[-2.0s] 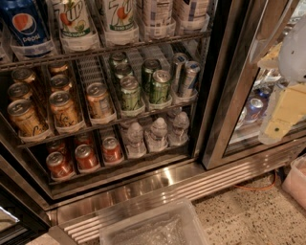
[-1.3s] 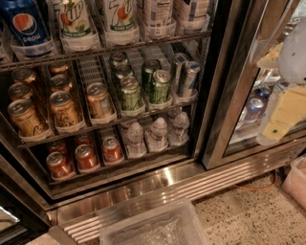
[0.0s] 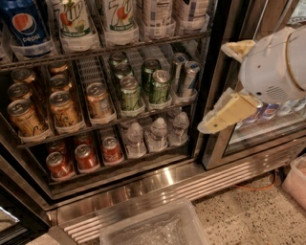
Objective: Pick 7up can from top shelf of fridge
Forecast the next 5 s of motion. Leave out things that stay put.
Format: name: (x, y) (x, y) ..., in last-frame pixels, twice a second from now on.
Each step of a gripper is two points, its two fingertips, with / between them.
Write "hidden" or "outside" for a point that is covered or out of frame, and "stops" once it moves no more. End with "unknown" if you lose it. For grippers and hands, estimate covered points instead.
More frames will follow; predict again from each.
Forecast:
robot gripper with yellow fingers: (201, 129)/(223, 47) (189, 120)/(216, 38) (185, 118)/(214, 36) (170, 124)/(201, 41) (141, 131)/(175, 45) (116, 132)/(160, 45) (99, 126)/(155, 42) (95, 110)/(156, 36) (91, 98)/(155, 31) (89, 88)/(152, 24) (86, 82)/(149, 19)

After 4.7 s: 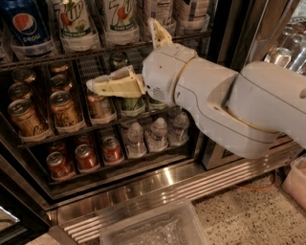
robot gripper with yellow fingers: (88, 85)/(152, 22) (85, 80)/(148, 18) (81, 68)/(142, 12) (83, 54)/(139, 8) (92, 45)/(149, 6) (95, 40)/(155, 2) (90, 43)/(145, 5) (87, 41)/(136, 7) (94, 30)/(141, 0) stops

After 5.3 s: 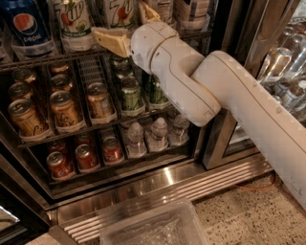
white 7up can: (119, 13) (119, 13) (118, 12) (117, 10) (114, 7) (114, 7) hidden hidden hidden hidden (128, 47)
robot gripper with yellow fingers: (92, 31)/(141, 2) (95, 25)/(141, 1) (92, 18)/(138, 0) (92, 15)/(134, 0) (95, 13)/(130, 0) (93, 10)/(129, 0) (91, 0)/(127, 0) (91, 0)/(127, 0) (94, 14)/(130, 8) (99, 35)/(136, 20) (103, 56)/(142, 33)

